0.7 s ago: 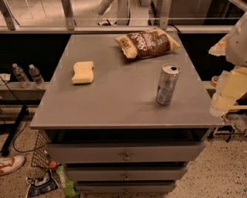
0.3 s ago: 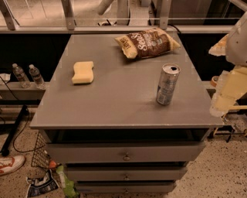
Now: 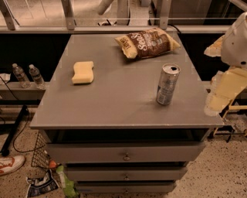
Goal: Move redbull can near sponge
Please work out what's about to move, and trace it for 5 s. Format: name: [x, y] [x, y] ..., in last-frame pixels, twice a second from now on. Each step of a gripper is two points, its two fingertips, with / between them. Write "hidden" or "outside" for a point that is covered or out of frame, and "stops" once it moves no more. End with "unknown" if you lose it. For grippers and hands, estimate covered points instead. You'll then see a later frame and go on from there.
silver Red Bull can: [168, 84] [168, 84] [168, 84] [168, 84] [168, 84] [167, 85] [163, 87] [146, 78] [140, 74] [136, 72] [121, 63]
robot gripper with yellow fingers: [210, 113]/[205, 53] [197, 111]/[195, 57] [187, 109]/[187, 60] [179, 104]/[179, 58] [171, 101]/[171, 61] [164, 97]/[163, 65] [157, 91]/[158, 68] [141, 81]/[141, 59] [135, 77]/[136, 55] [131, 74]/[132, 53] [116, 65]/[117, 43]

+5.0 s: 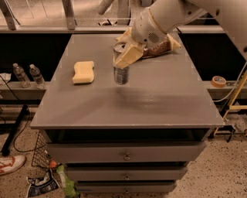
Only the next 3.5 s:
silver Red Bull can: [121, 63] [111, 66] [104, 69] [99, 71] [97, 70] [95, 71] stops
robot gripper with yellow fingers: [116, 65]/[117, 43] [107, 67]/[107, 47] [99, 69]/[100, 50] [94, 71]/[95, 52] [91, 71]/[91, 52] [89, 71]/[90, 52] stops

